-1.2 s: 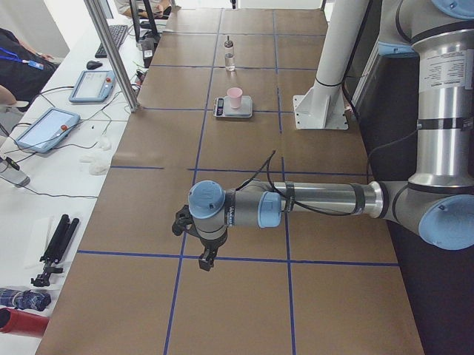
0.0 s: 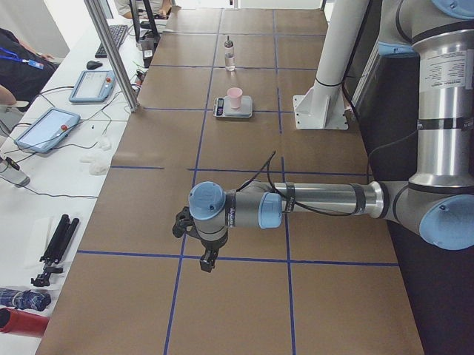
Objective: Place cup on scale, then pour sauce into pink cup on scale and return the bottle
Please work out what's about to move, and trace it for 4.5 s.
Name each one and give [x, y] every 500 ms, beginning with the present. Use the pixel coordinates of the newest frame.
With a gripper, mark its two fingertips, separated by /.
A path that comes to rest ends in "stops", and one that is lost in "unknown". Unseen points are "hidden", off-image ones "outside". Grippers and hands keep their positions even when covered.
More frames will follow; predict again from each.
robot's left gripper: [212, 265]/[223, 240] [213, 264]/[219, 237] [208, 263]/[215, 236] [201, 260]/[208, 232] [197, 255]/[205, 227] stops

